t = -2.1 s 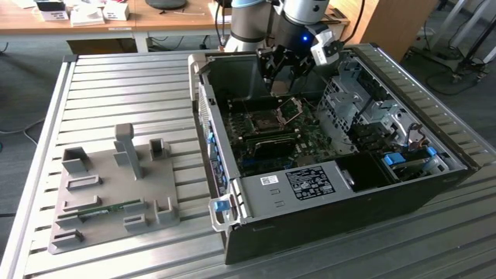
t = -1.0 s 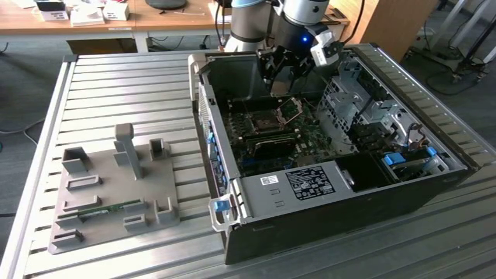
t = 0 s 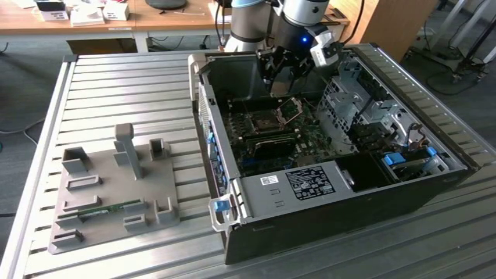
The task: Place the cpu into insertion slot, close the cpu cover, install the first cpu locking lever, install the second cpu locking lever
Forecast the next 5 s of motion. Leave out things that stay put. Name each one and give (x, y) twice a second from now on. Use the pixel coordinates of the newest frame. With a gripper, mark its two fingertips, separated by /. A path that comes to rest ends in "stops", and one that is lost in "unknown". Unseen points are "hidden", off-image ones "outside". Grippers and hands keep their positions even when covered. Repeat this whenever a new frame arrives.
square silver CPU chip: (279, 89) (279, 90) (279, 90) (279, 90) (279, 91) (278, 93) (277, 95) (276, 97) (275, 98) stops
gripper: (286, 91)/(269, 92) (286, 91)/(269, 93) (285, 91)/(268, 93) (285, 91)/(268, 93) (285, 92)/(268, 94) (285, 94)/(268, 96) (284, 96)/(267, 98) (283, 97)/(266, 99) (281, 99)/(265, 101) stops

